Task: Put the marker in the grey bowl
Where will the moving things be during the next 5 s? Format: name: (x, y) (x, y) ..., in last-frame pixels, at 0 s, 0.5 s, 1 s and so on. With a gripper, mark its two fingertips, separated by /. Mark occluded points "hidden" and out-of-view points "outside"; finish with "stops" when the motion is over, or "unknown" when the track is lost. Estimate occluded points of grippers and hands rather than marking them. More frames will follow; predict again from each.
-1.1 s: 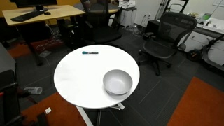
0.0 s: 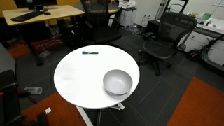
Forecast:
gripper: (33, 9)/(25, 6) (47, 20)/(44, 15) (58, 28)/(59, 22) (69, 33)/(71, 26) (76, 39)/(78, 33) (80, 44)/(82, 38) (83, 48)/(85, 42) (85, 50)/(87, 45) (88, 53)/(89, 47) (90, 55)/(91, 50) (92, 55)/(93, 52)

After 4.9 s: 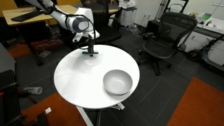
marker with teal cap: (90, 53) (90, 53) (91, 53) (92, 52) (92, 56) (98, 62) (105, 68) (112, 74) (117, 84) stops
gripper: (92, 56)/(93, 52) (93, 54)/(93, 53) (94, 54)/(94, 53) (94, 53)/(95, 51) (95, 56)/(95, 54) (101, 64)/(101, 62) (109, 72)/(109, 69) (116, 78)/(116, 75) (123, 82)/(123, 76) (129, 81)/(129, 67) (127, 71)/(124, 56)

